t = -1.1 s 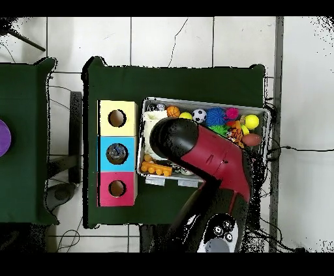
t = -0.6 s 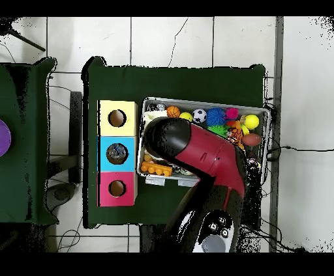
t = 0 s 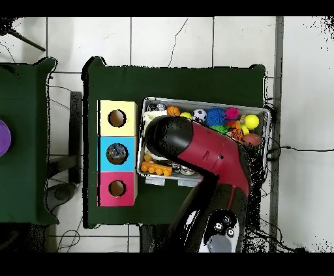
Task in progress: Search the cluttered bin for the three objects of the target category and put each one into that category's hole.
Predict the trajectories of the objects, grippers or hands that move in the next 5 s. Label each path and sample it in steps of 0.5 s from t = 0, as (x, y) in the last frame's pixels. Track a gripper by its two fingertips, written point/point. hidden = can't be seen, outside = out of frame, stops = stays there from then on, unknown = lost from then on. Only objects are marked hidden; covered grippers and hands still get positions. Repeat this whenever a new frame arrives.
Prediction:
purple plastic bowl: (2, 138) (2, 138) (4, 143) (4, 144) (5, 145) (7, 147) stops
gripper: (182, 141)/(182, 141) (199, 132)/(199, 132) (207, 125)/(207, 125) (200, 121)/(200, 121) (199, 119)/(199, 119) (228, 116)/(228, 116) (248, 108)/(248, 108) (248, 106)/(248, 106) (240, 106)/(240, 106) (237, 108)/(237, 108) (235, 109)/(235, 109)

